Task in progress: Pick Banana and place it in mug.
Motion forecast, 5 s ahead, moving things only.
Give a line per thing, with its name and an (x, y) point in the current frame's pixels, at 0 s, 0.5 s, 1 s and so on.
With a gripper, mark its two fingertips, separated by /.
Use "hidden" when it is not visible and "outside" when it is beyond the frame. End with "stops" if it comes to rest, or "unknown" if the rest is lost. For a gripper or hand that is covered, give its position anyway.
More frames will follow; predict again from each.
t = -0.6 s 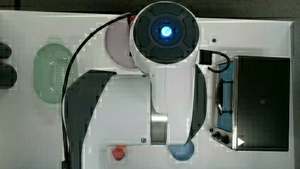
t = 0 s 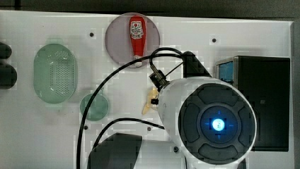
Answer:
yellow peeled banana: (151, 100) hidden hidden hidden hidden hidden hidden hidden hidden hidden (95, 110)
gripper: (181, 111)/(160, 84) (174, 99)/(154, 82) (169, 97)/(149, 91) (169, 100)/(149, 97) (167, 103)/(150, 101) (160, 98)/(151, 97) (165, 96)/(154, 94) (158, 85)/(145, 83) (106, 97)/(92, 94) (79, 110)/(68, 107) (92, 108)/(82, 104)

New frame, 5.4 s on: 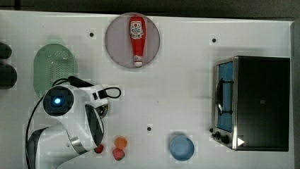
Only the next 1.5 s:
gripper: (101, 110)/(81, 101) (100, 98)/(77, 87) (145, 93)/(121, 70) (195, 104)/(175, 74)

